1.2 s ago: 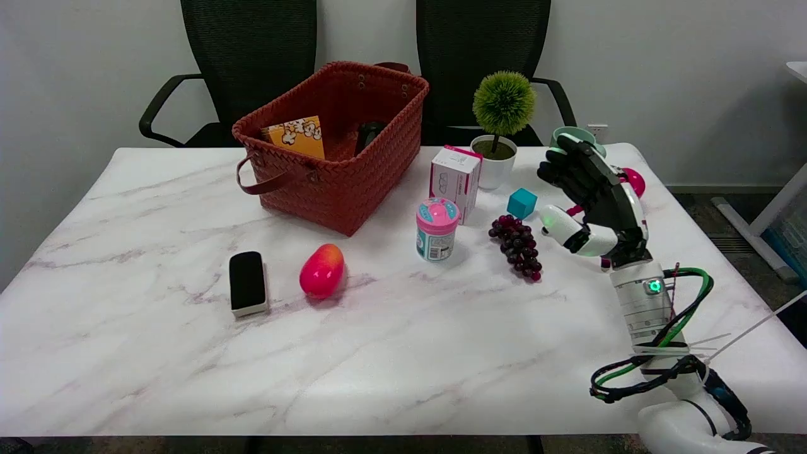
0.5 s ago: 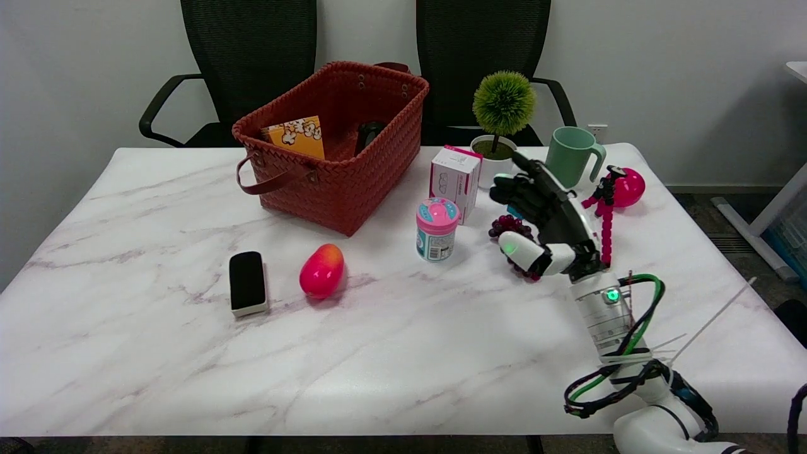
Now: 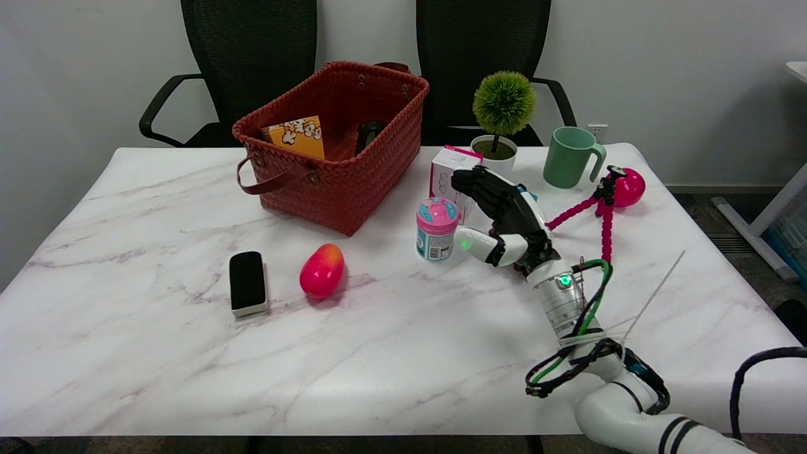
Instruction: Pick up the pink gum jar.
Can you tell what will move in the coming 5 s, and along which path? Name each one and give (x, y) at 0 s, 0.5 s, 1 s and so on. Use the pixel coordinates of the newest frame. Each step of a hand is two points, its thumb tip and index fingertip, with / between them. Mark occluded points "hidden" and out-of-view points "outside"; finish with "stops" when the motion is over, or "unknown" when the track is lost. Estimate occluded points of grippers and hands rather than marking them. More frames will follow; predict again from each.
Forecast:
black and white robot hand: (458, 235)/(454, 174) (453, 221)/(455, 159) (450, 219)/(456, 155) (448, 220)/(455, 156) (446, 224)/(452, 161) (442, 227)/(448, 164) (440, 230)/(446, 166) (438, 233)/(446, 169) (437, 234)/(444, 171) (434, 236)/(442, 175) (429, 239)/(437, 179)

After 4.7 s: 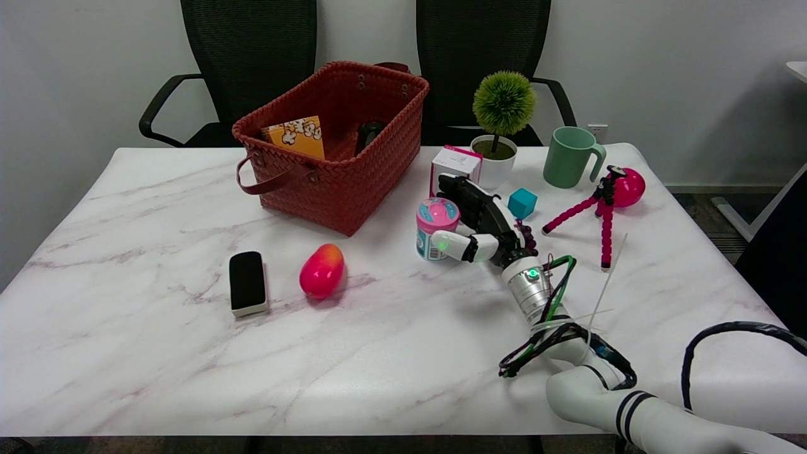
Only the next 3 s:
black and white robot hand: (432, 237)/(440, 177) (427, 241)/(435, 180) (423, 247)/(433, 184) (418, 246)/(434, 184) (420, 237)/(428, 191) (419, 232)/(423, 192) (414, 218)/(418, 179)

